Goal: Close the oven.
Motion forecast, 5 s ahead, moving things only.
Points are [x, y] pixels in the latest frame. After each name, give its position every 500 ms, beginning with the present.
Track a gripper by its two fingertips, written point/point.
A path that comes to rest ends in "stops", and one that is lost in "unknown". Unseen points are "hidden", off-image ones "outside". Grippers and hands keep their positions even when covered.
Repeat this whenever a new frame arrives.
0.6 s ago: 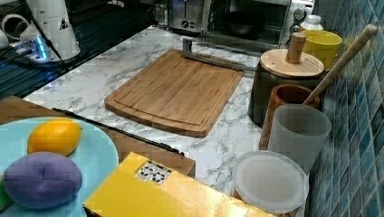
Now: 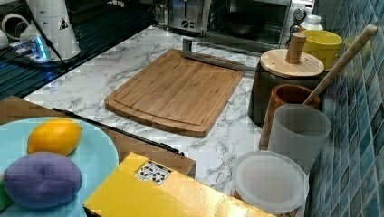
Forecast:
glass toaster oven door: [228, 50] [228, 50] [228, 50] [228, 50] [228, 50] [228, 50] [228, 50] [228, 50] [228, 49] [229, 43] [232, 36]
robot gripper: outside outside outside [175, 15]/[198, 23] [176, 41]/[195, 49] [183, 54]/[198, 62] [194, 55]/[205, 60] [202, 56]/[211, 59] [203, 55]/[211, 57] [209, 44]/[215, 46] [220, 36]/[226, 37]

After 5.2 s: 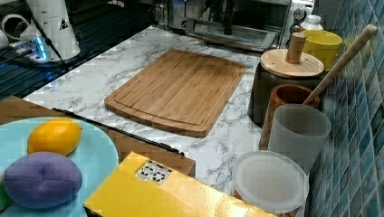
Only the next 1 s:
glass toaster oven door: [233, 34] [238, 28] [242, 23]

